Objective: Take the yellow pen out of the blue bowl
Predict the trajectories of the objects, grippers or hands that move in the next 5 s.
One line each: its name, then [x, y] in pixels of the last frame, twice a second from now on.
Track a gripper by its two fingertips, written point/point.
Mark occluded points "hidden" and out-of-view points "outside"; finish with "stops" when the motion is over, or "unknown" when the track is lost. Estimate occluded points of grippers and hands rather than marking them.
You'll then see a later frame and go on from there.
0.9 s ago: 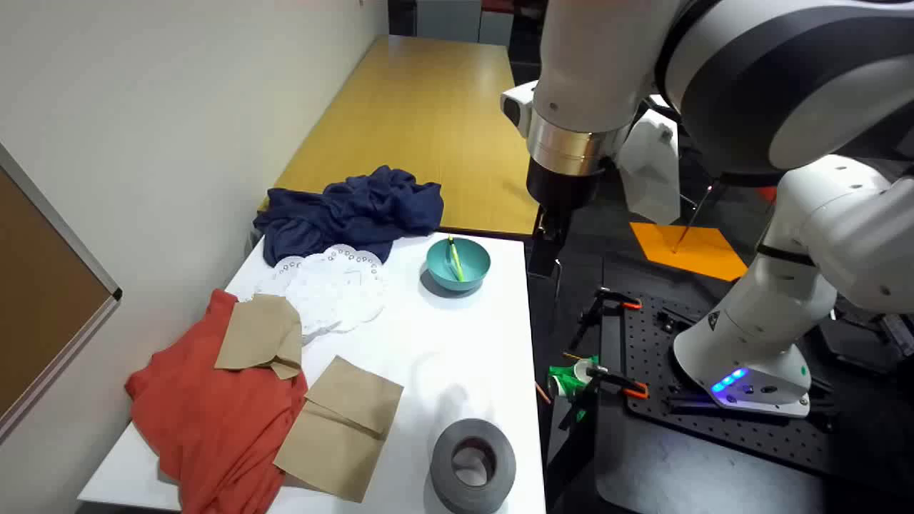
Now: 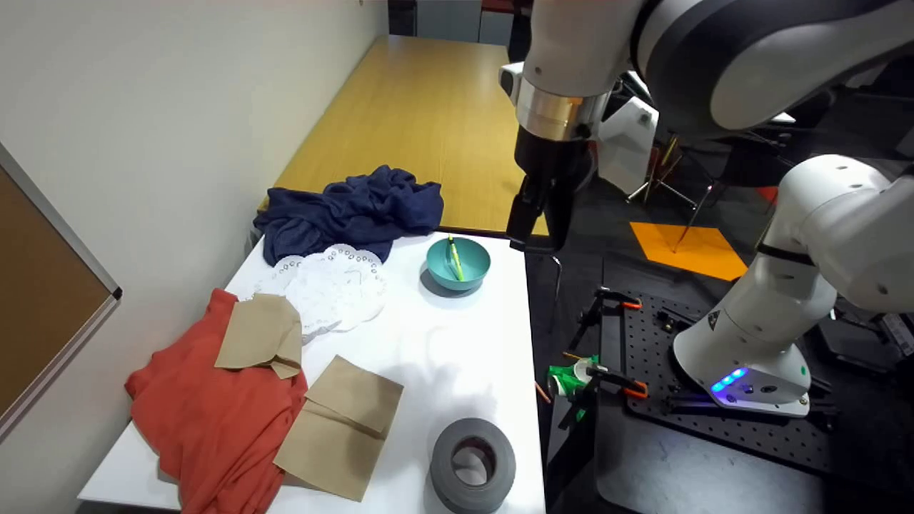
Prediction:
gripper: [534, 207]/[516, 246] [513, 182]/[483, 201] [505, 203]/[471, 213] [506, 228]/[474, 237] [505, 227]/[473, 236] [490, 226]/[459, 232] [477, 245]/[447, 251] [471, 253]/[445, 259] [459, 257]/[449, 259] [455, 254]/[450, 255] [448, 234]/[443, 236]

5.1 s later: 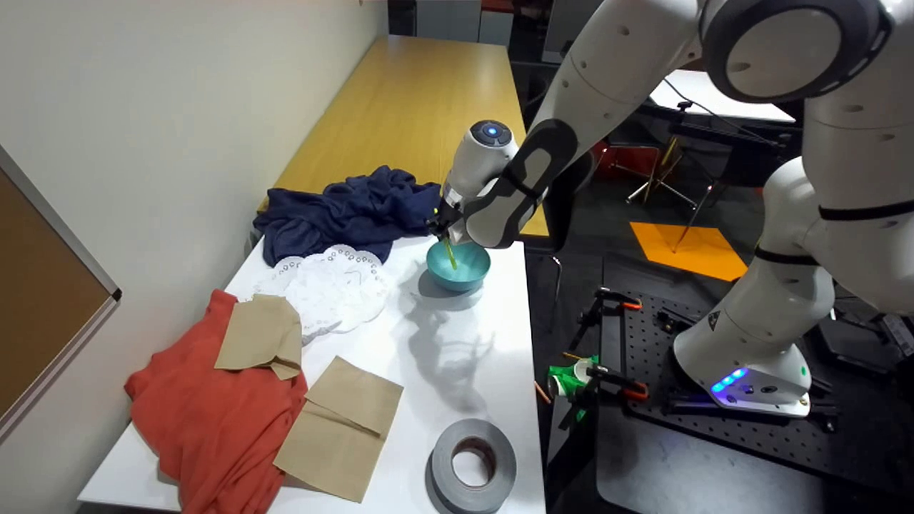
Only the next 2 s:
yellow pen: [448, 246] [432, 271] [428, 323] [432, 345] [437, 367]
gripper: [446, 235]/[441, 236] [427, 262]/[422, 264] [422, 321]/[419, 326] [433, 348]/[431, 354] [435, 342]/[428, 365]

